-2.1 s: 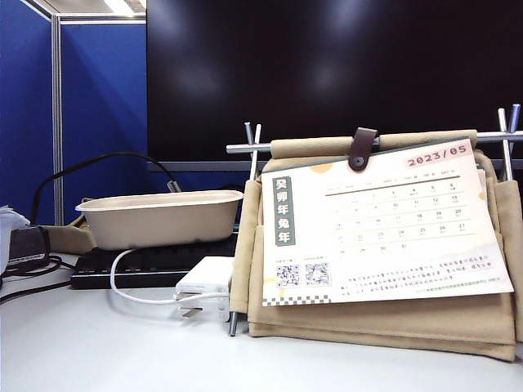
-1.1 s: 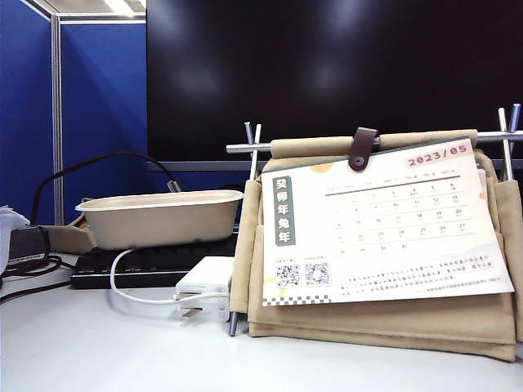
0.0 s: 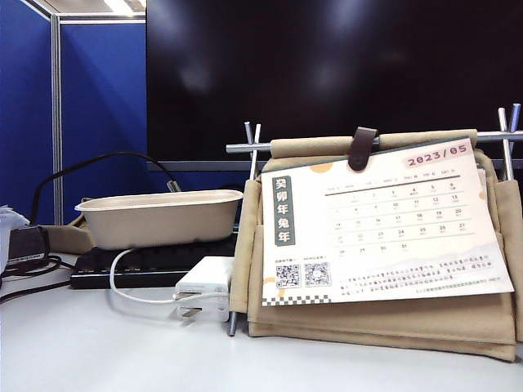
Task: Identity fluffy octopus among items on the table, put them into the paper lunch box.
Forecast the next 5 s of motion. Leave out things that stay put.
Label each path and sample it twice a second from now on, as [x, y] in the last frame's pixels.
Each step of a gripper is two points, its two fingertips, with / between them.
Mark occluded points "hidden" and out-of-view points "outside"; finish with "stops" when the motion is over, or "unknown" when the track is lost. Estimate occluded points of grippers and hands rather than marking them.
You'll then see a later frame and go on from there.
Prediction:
robot's left gripper: outside outside outside [190, 1]/[190, 1] outside outside outside outside stops
robot's right gripper: outside [498, 38]/[500, 40] [500, 46]/[502, 48] [490, 40]/[492, 42] [464, 92]/[491, 113] [470, 137]/[521, 160] [450, 166]/[509, 190] [439, 190]/[505, 211] [450, 193]/[519, 207] [447, 213]/[515, 223] [449, 222]/[517, 233]

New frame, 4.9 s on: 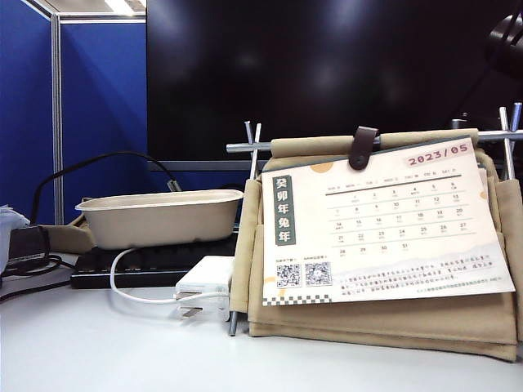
grey fluffy octopus toy: hidden hidden hidden hidden hidden hidden hidden [396, 93] [317, 83] [287, 107] [240, 107]
robot's right gripper: [448, 221]/[515, 231] [453, 226]/[518, 236] [463, 228]/[509, 235] [465, 228]/[507, 235] [464, 224]/[505, 230] [461, 196]/[501, 202] [430, 139]/[466, 153] [380, 96]/[411, 119] [291, 64]/[319, 91] [272, 104]/[300, 130] [227, 96]/[254, 123]

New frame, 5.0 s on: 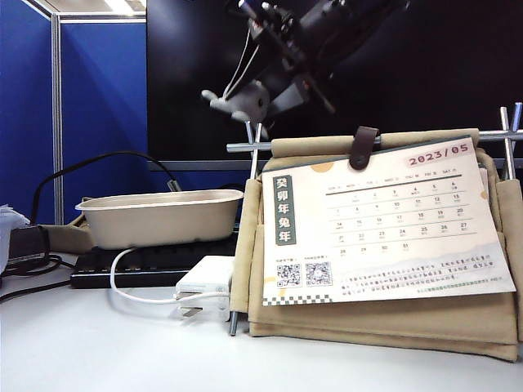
grey fluffy octopus toy: [241, 105] [223, 142] [213, 141] [198, 163] [184, 185] [177, 198] [173, 203] stops
robot's left gripper: outside [194, 0]/[194, 0] [194, 1]/[194, 1] [194, 1]/[194, 1] [194, 1]/[194, 1] [194, 1]/[194, 1] [194, 1]/[194, 1] [183, 7]/[183, 7] outside outside outside
robot's right gripper: [228, 95]/[255, 122] [206, 129]/[233, 155] [196, 127]/[223, 153] [181, 148]/[207, 173] [174, 139]/[207, 170] [175, 140]/[212, 173] [228, 161]/[231, 163] [271, 96]/[272, 98] [316, 4]/[318, 6] outside outside

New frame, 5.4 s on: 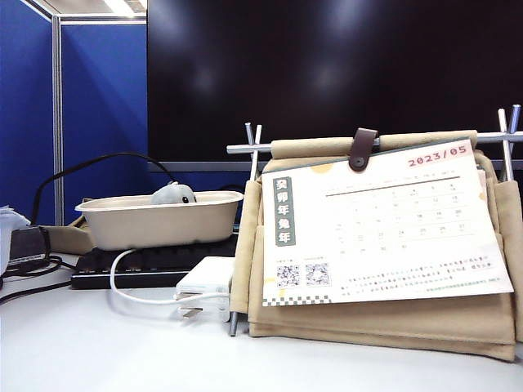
robot's left gripper: outside outside [24, 42]/[24, 42] [24, 42]/[24, 42] [24, 42]/[24, 42] outside outside outside outside outside outside

